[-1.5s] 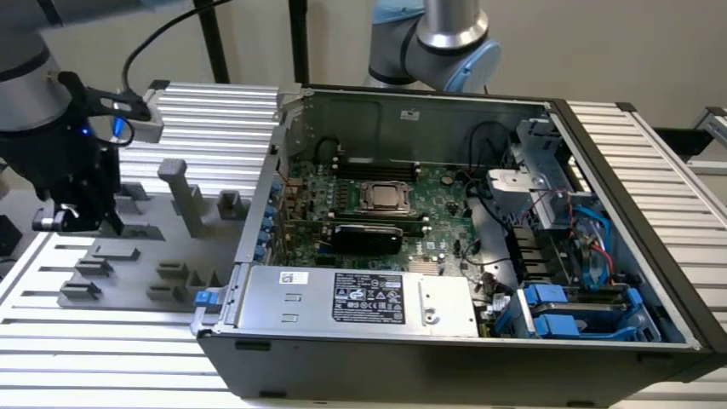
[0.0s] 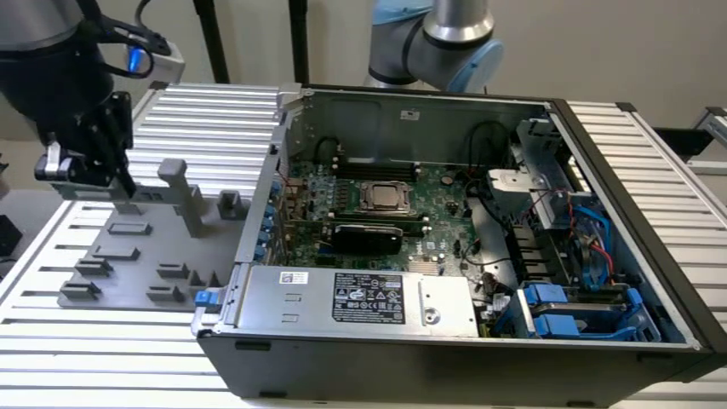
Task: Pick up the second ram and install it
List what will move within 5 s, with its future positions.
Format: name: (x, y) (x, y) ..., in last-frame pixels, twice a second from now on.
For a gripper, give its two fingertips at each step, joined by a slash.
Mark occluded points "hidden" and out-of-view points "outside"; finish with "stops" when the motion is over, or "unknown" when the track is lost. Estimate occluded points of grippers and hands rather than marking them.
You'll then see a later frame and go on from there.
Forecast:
green RAM stick: (127, 194) (139, 178) (151, 163) (163, 147) (177, 133) (200, 127) (224, 125) (245, 122) (264, 119) (283, 118) (302, 119)
gripper: (126, 194)/(126, 194) (140, 180)/(140, 180) (154, 164)/(154, 164) (170, 147)/(170, 147) (189, 134)/(189, 134) (212, 129)/(212, 129) (236, 127)/(236, 127) (257, 124)/(257, 124) (275, 120)/(275, 120) (292, 119)/(292, 119) (311, 121)/(311, 121)

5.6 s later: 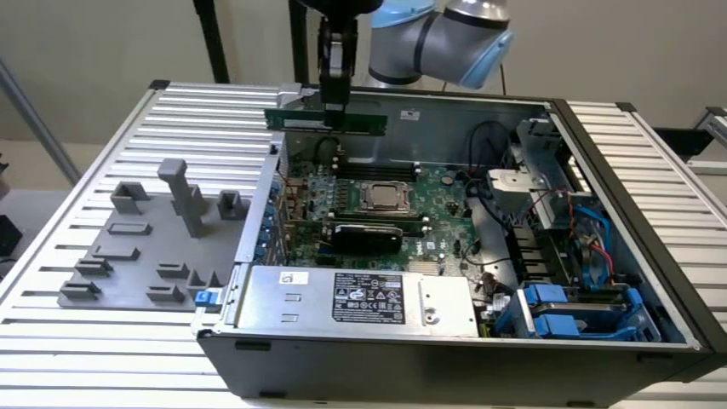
green RAM stick: (326, 123) (345, 124) (360, 126) (374, 128) (378, 133) (382, 138) (384, 142) (384, 145) (384, 148) stops
gripper: (335, 124)/(335, 124) (354, 125)/(354, 125) (371, 127)/(371, 127) (382, 129)/(382, 129) (387, 134)/(387, 134) (391, 139)/(391, 139) (391, 144)/(391, 144) (390, 147)/(390, 147) stops

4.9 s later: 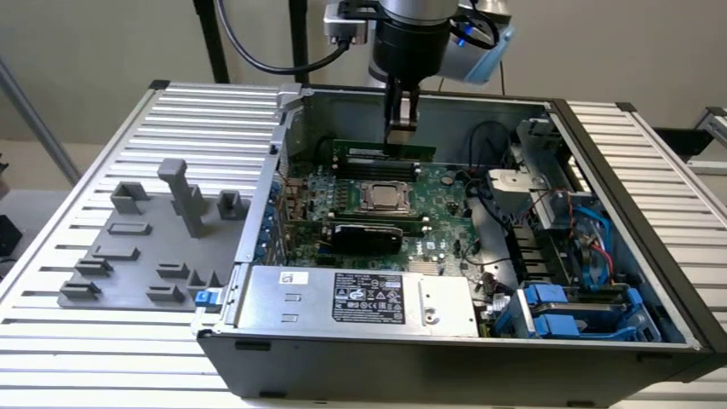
green RAM stick: (384, 151) (384, 153) (383, 154) (383, 156) (383, 160) (383, 166) (382, 171) (381, 176) (381, 180) (381, 185) (381, 190)
gripper: (391, 152)/(391, 152) (391, 152)/(391, 152) (391, 152)/(391, 152) (391, 157)/(391, 157) (390, 162)/(390, 162) (389, 167)/(389, 167) (389, 172)/(389, 172) (389, 176)/(389, 176) (389, 181)/(389, 181) (388, 186)/(388, 186) (388, 191)/(388, 191)

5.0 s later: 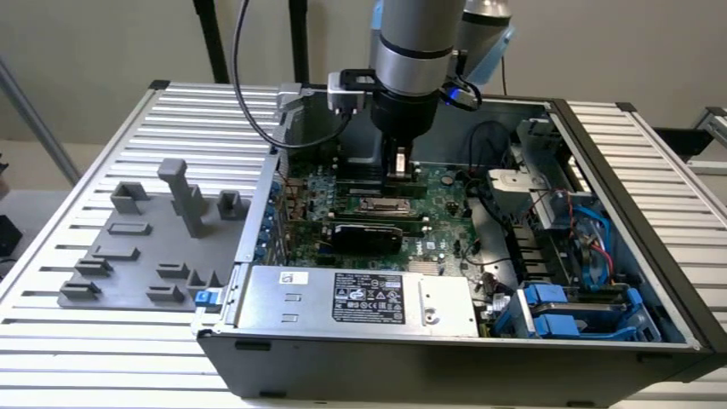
green RAM stick: (381, 190) (381, 195) (380, 200) (380, 205) (379, 207) stops
gripper: (388, 191)/(388, 191) (387, 197)/(387, 197) (387, 201)/(387, 201) (387, 205)/(387, 205) (386, 207)/(386, 207) stops

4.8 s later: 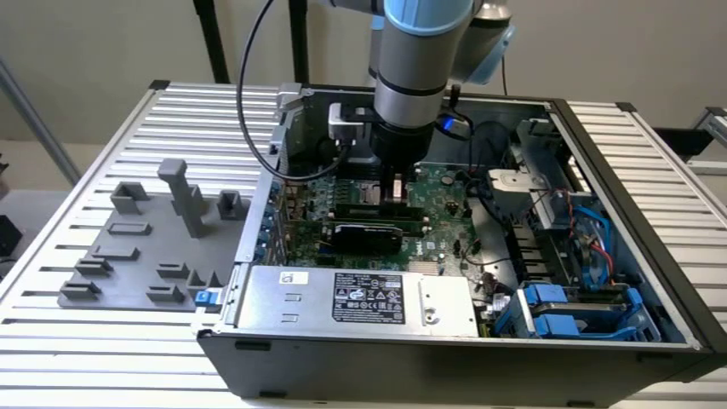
gripper: (386, 212)/(386, 212) (386, 212)/(386, 212) (386, 212)/(386, 212) (386, 213)/(386, 213) (386, 213)/(386, 213) (386, 213)/(386, 213) (386, 213)/(386, 213) (385, 214)/(385, 214) (385, 214)/(385, 214) (385, 188)/(388, 231) (386, 182)/(389, 225)

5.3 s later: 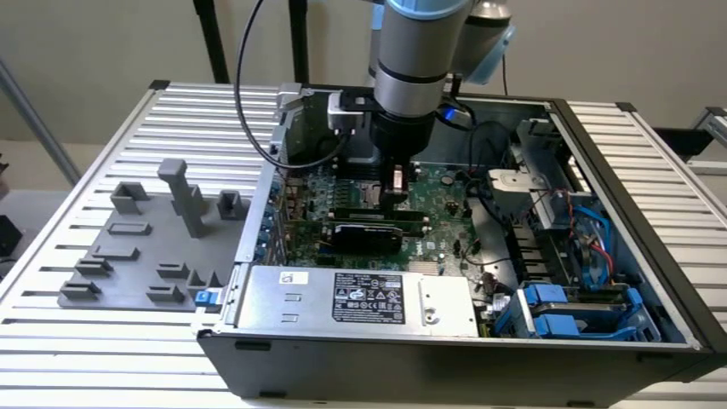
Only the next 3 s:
gripper: (386, 191)/(387, 215) (385, 204)/(385, 204) (385, 204)/(385, 204) (385, 204)/(385, 204) (385, 204)/(385, 204) (384, 208)/(384, 208) (384, 212)/(384, 212)

